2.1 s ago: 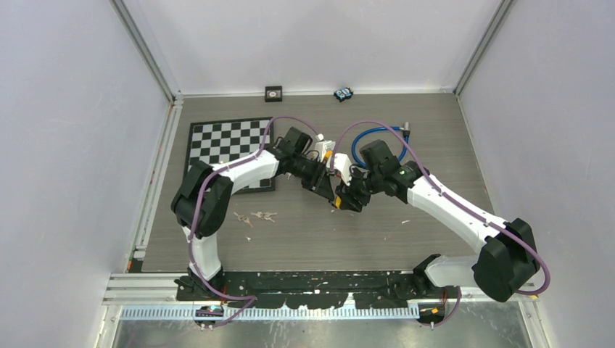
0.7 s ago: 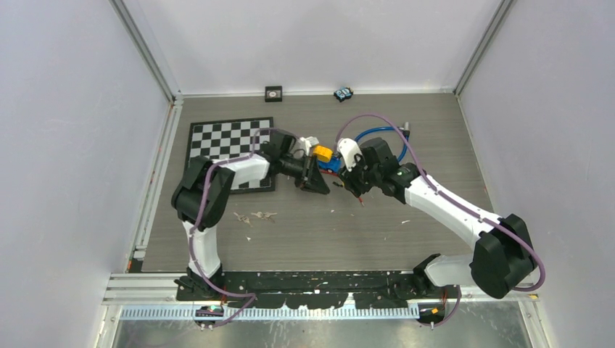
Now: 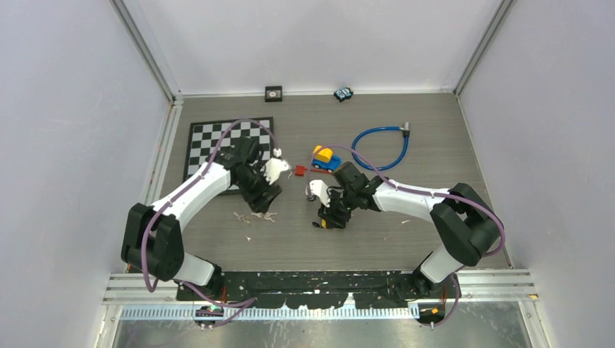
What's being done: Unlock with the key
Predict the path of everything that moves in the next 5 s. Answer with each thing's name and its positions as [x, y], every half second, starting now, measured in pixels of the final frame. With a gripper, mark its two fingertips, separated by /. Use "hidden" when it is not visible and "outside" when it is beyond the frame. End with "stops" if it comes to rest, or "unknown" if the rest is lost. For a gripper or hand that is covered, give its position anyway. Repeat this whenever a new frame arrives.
small silver keys on a ring: [264, 216] [264, 216] [264, 216] [264, 216] [274, 211] [293, 206] [303, 204] [304, 201] stops
robot's left gripper: [257, 196]/[267, 210] [244, 204]/[250, 221] [258, 205]/[262, 219] [263, 211]/[263, 214] [271, 210]/[271, 211] [294, 203]/[294, 204] [305, 200]/[305, 200] [304, 196]/[304, 196] [302, 195]/[302, 196] [302, 197]/[302, 198] [300, 200]/[300, 203]
robot's right gripper: [328, 225]/[329, 213] [329, 232]/[330, 212] [333, 227]/[334, 204] [335, 206]/[345, 179] [332, 199]/[341, 172] [307, 208]/[312, 192] [303, 210]/[304, 197] [303, 211]/[303, 207] [306, 206]/[306, 206] [315, 202]/[315, 202] [318, 200]/[318, 200]

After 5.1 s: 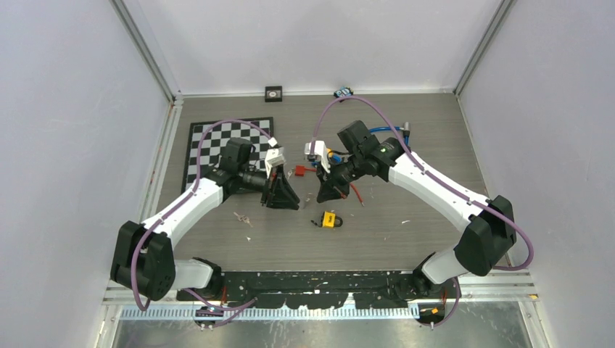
small silver keys on a ring: [307, 199] [310, 195] [313, 197] [313, 197] [314, 196] [311, 195] [287, 197] [276, 201] [271, 201] [273, 191] [272, 183]
robot's left gripper: [300, 201]/[299, 206] [306, 182]/[305, 194] [316, 186]/[316, 192] [316, 188]/[316, 192] [316, 190]/[316, 191] [312, 189]/[312, 189] [291, 188]/[291, 189] [279, 194]/[279, 194] [275, 194]/[275, 195] [270, 185]/[270, 185] [273, 176]/[273, 176]
robot's right gripper: [319, 199]/[319, 199] [320, 196]/[320, 196] [320, 196]/[320, 196] [320, 196]/[320, 196] [321, 196]/[321, 196] [323, 200]/[326, 189] [328, 212]/[335, 194] [327, 226]/[331, 206] [328, 228]/[330, 214] [327, 211]/[329, 197] [333, 187]/[337, 172]

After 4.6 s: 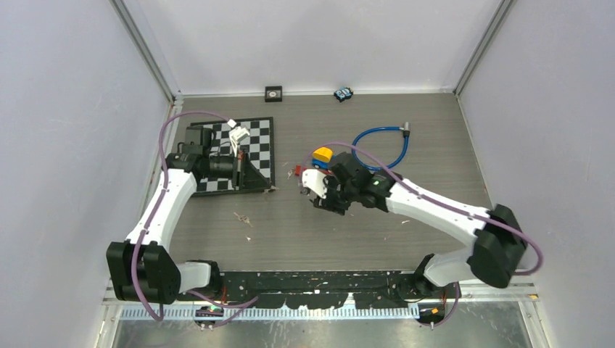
small silver keys on a ring: [273, 189] [272, 182] [269, 181] [263, 187] [259, 196] [257, 199] [257, 202] [261, 206] [265, 209] [268, 204] [272, 200]
robot's left gripper: [271, 184]/[271, 184] [273, 175]/[273, 175] [273, 173]/[273, 173] [266, 177]/[266, 177] [262, 186]/[262, 187] [259, 192]/[260, 192] [262, 192]/[262, 192] [269, 198]/[269, 199] [271, 202]/[271, 203] [271, 202]/[271, 202] [270, 197]/[270, 198]
robot's right gripper: [327, 207]/[329, 193] [335, 185]/[339, 170] [363, 169]/[370, 155] [320, 175]/[324, 159] [301, 199]/[302, 182] [300, 200]/[302, 184] [301, 207]/[302, 193] [295, 209]/[296, 196] stops

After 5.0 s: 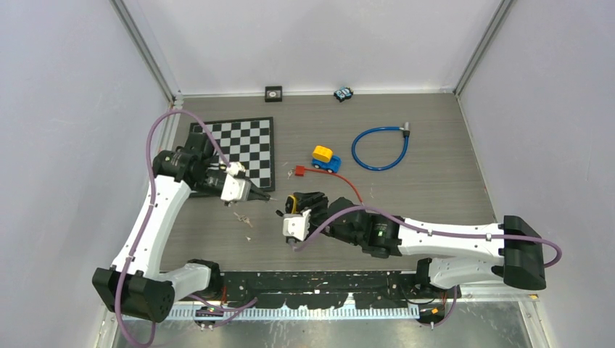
yellow padlock: [296, 204] hidden hidden hidden [324, 192] [305, 217] [297, 234] [294, 234] stops
small silver keys on a ring: [272, 199] [270, 206] [266, 208] [258, 197] [252, 189] [259, 201] [274, 224] [275, 227] stops
robot's left gripper: [270, 197]/[270, 198] [269, 209]/[268, 210] [267, 205]/[267, 206] [256, 194]/[256, 194] [251, 184]/[251, 185] [260, 196]/[260, 197] [272, 222]/[271, 223] [273, 227]/[273, 227] stops
robot's right gripper: [292, 210]/[293, 195] [289, 217]/[292, 201] [292, 223]/[294, 207] [316, 166]/[324, 153] [324, 200]/[327, 189] [304, 222]/[301, 218] [298, 241]/[291, 236] [297, 238]/[290, 232] stops

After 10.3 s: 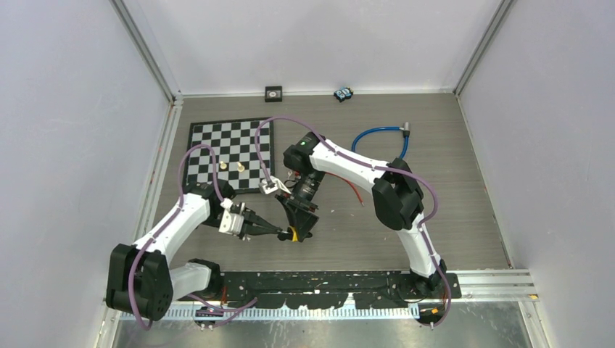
small silver keys on a ring: [284, 231] [285, 232] [283, 231] [279, 229] stops
robot's left gripper: [282, 231]/[282, 232] [282, 233]/[282, 234] [279, 230]/[279, 230] [275, 229]/[274, 230] stops
robot's right gripper: [298, 240]/[293, 235] [298, 240]/[292, 234] [297, 239]/[292, 234] [294, 238]/[291, 233] [292, 240]/[289, 236] stops

